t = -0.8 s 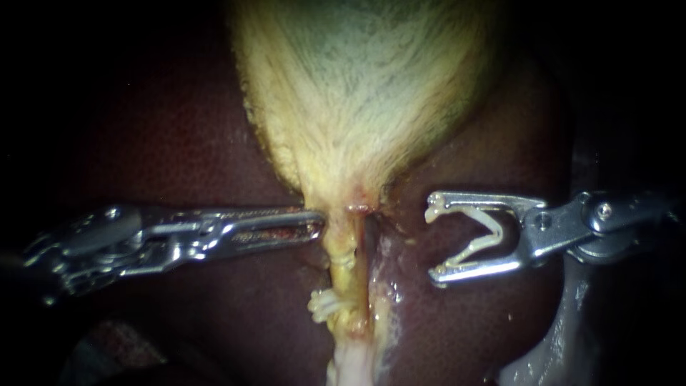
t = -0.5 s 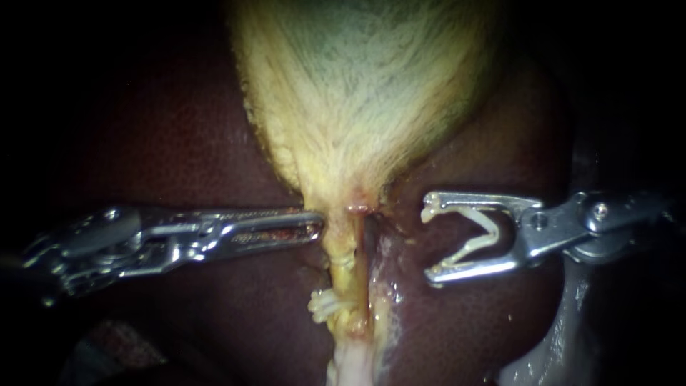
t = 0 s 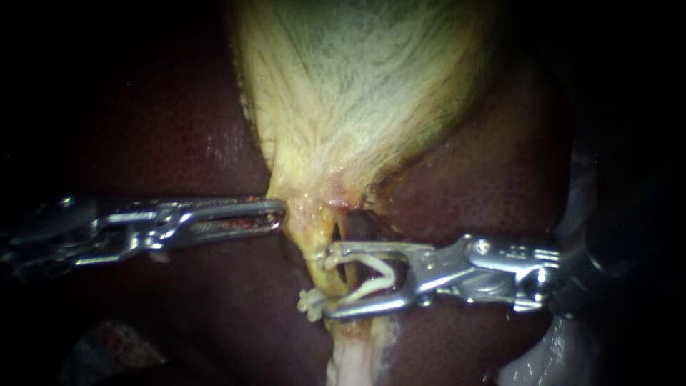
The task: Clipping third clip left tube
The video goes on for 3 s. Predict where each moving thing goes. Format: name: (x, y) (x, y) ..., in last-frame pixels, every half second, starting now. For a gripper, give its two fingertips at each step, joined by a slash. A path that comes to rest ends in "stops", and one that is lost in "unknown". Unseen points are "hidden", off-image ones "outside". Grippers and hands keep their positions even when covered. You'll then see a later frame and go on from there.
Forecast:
white surgical clip: (360, 279) (349, 279) (334, 291) (322, 298) (321, 282) (319, 277) (318, 271)
right gripper: (329, 250)/(325, 314) (328, 252)/(317, 310) (316, 264)/(305, 321) (297, 272)/(293, 330) (294, 261)/(290, 308) (291, 261)/(287, 295) (288, 261)/(285, 283)

